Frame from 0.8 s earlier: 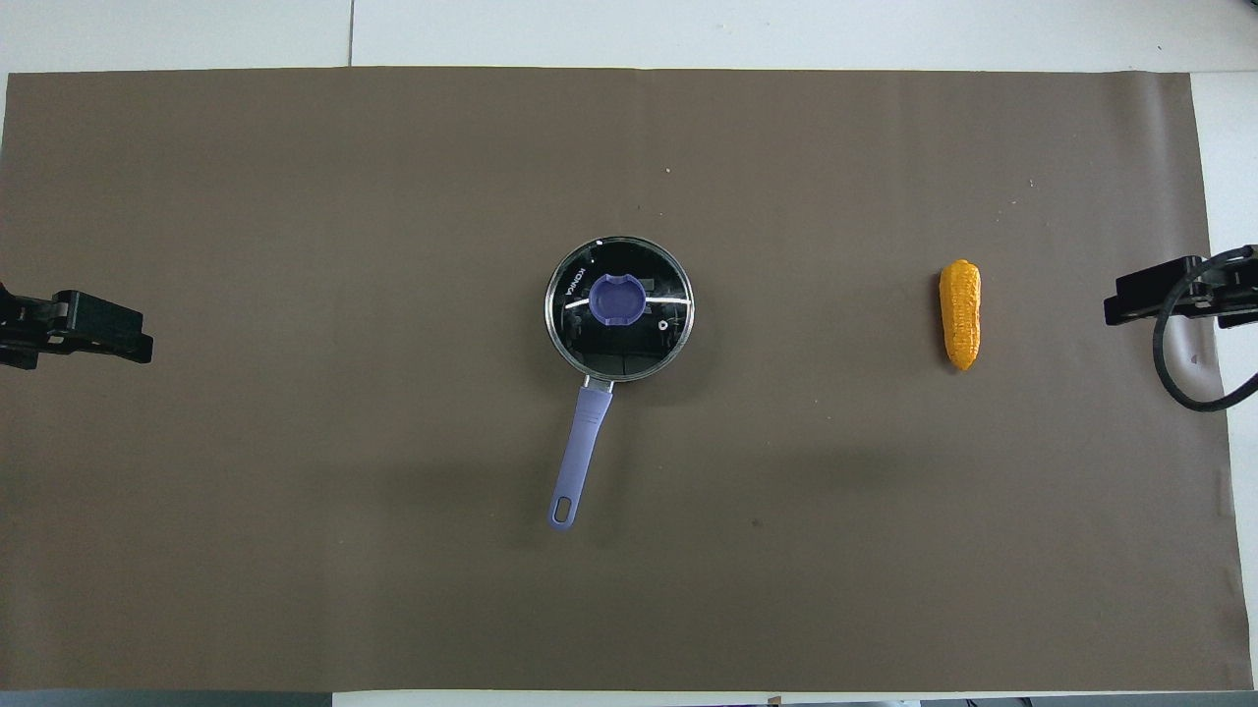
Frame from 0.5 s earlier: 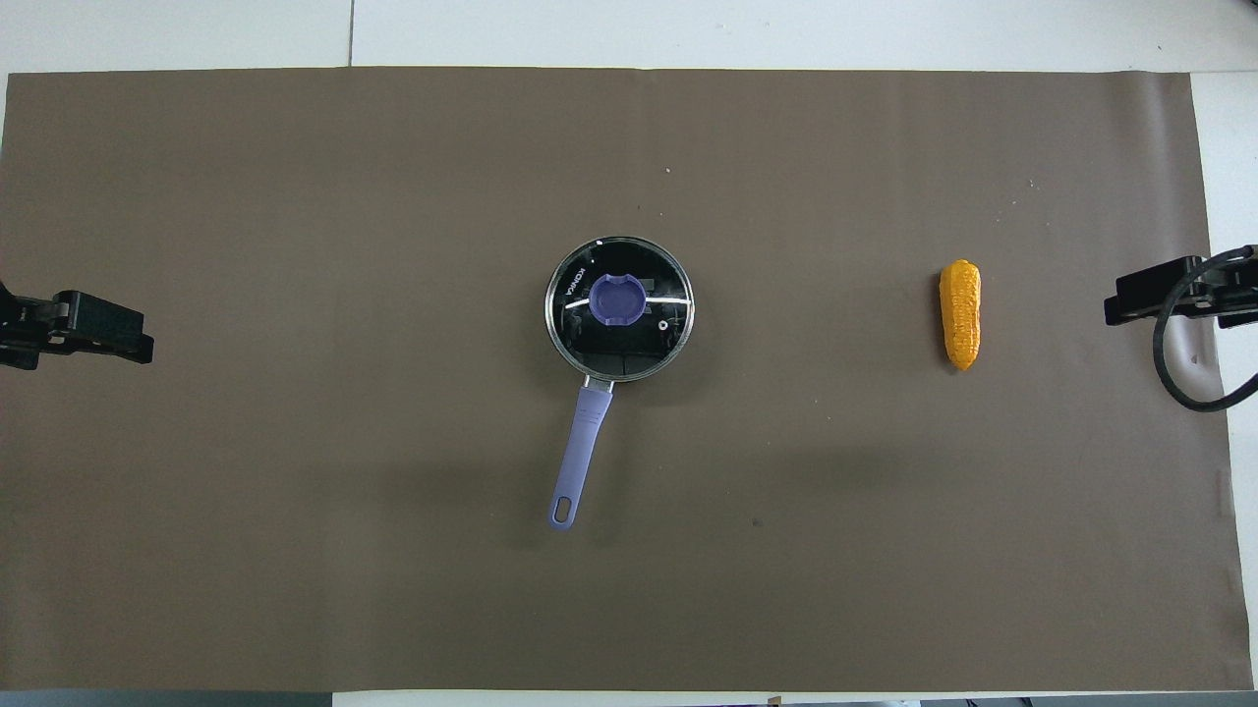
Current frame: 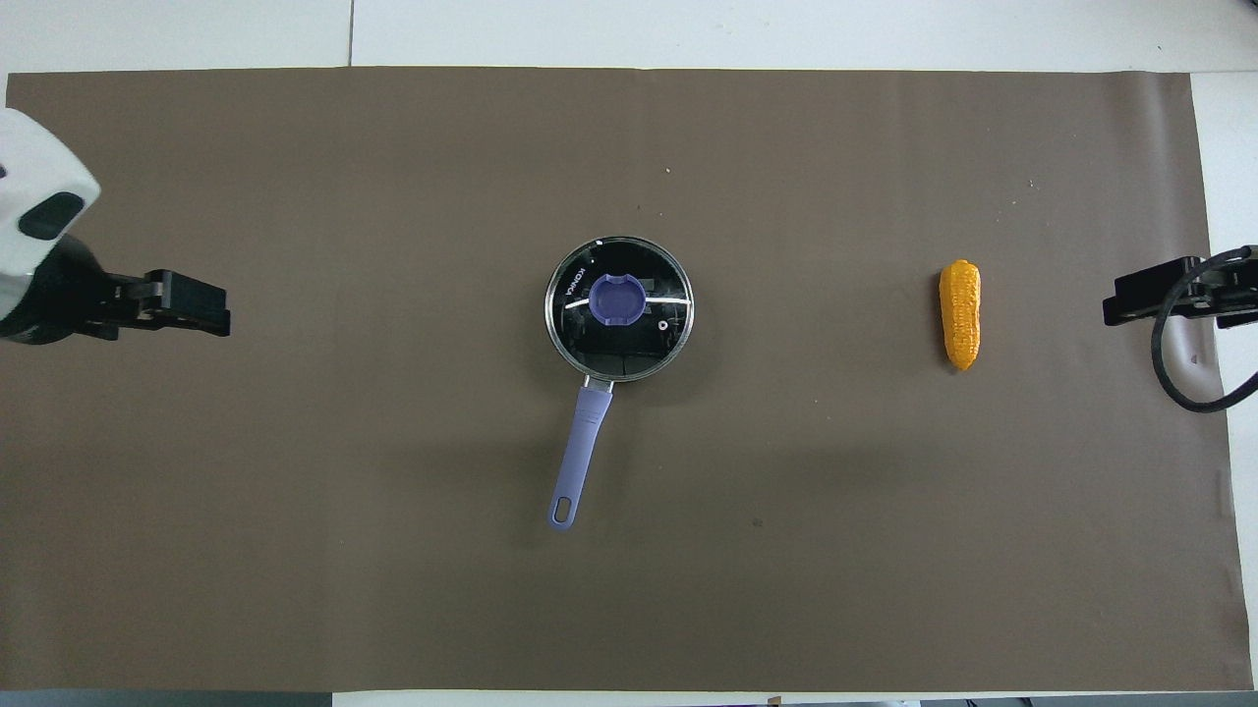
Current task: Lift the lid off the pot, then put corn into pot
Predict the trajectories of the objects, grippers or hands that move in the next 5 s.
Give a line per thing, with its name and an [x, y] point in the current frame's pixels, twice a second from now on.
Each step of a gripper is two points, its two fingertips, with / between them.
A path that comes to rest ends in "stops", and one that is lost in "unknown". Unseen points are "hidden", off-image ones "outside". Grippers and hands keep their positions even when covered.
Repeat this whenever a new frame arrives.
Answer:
glass lid with blue knob: [619, 308] [619, 308] [619, 308] [619, 308] [619, 308] [619, 308] [619, 308] [617, 307] [612, 305] [421, 250] [187, 243]
yellow corn cob: [959, 314] [959, 314] [959, 314] [959, 314] [959, 314] [955, 313] [935, 288] [929, 285] [920, 281] [804, 270] [638, 292]
robot's left gripper: [216, 323]/[110, 328] [555, 274]/[467, 281] [661, 290]/[581, 291] [656, 294]/[578, 291] [650, 300]/[575, 294] [651, 300]/[575, 293] [649, 300]/[578, 293] [642, 301]/[588, 296] [638, 298]/[582, 294] [478, 227]/[417, 233] [196, 225]/[138, 233]
robot's right gripper: [1219, 314]/[1112, 312] [1139, 301]/[1043, 304] [1026, 305]/[951, 307] [995, 321]/[927, 322] [982, 324]/[931, 325] [968, 326]/[940, 327] [952, 301]/[923, 305] [942, 296]/[913, 301] [943, 294]/[913, 299] [876, 278]/[843, 280] [666, 295]/[633, 292]

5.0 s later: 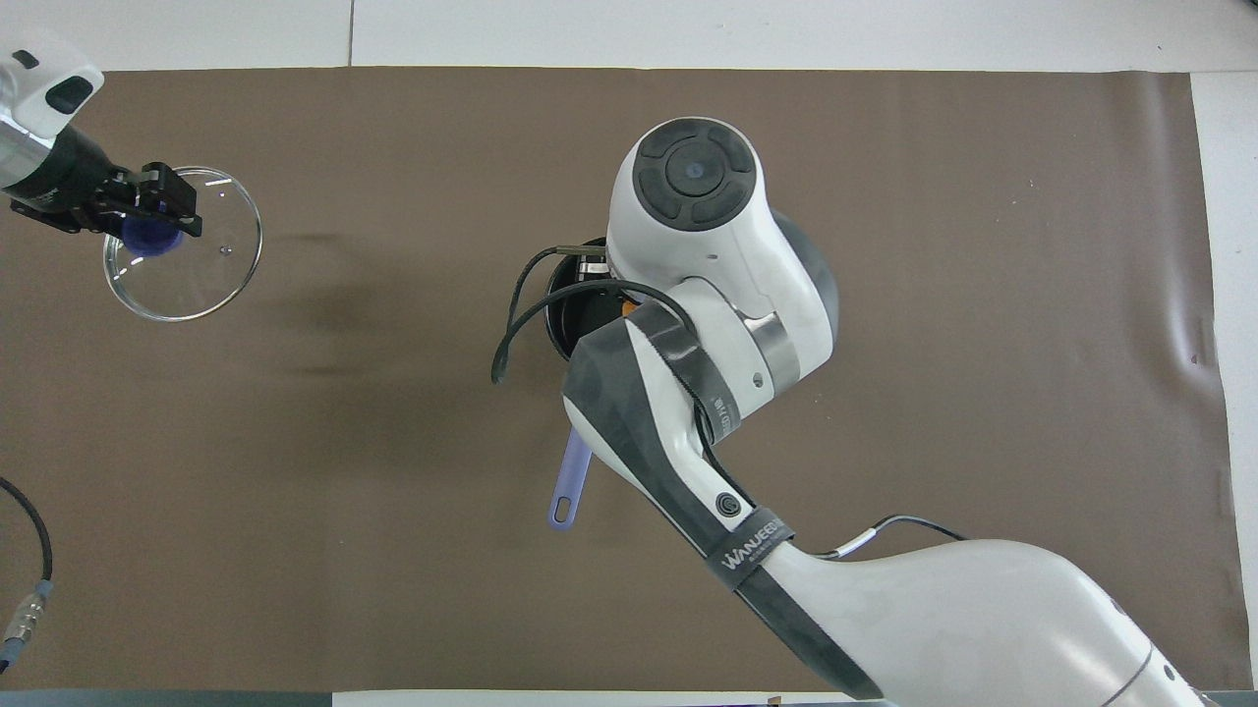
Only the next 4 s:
glass lid with blue knob: [183, 243] [202, 299] [214, 330] [220, 339] stops
yellow corn cob: [635, 293] [619, 312] [614, 318] [627, 319] stops
robot's left gripper: [194, 226]/[137, 234] [209, 292]/[158, 299] [225, 320]/[175, 328] [227, 325]/[178, 326] [232, 321]/[164, 322] [168, 281]/[82, 279] [151, 345]/[52, 342] [151, 334]/[47, 336] [148, 328]/[46, 332]
robot's right gripper: [663, 296]/[631, 293] [628, 313]/[598, 310] [645, 318]/[597, 312] [802, 245]/[716, 244] [1123, 234]/[1011, 246] [1186, 291]/[1077, 303] [1199, 308]/[1092, 318] [1204, 307]/[1097, 317] [1231, 300]/[1119, 310]

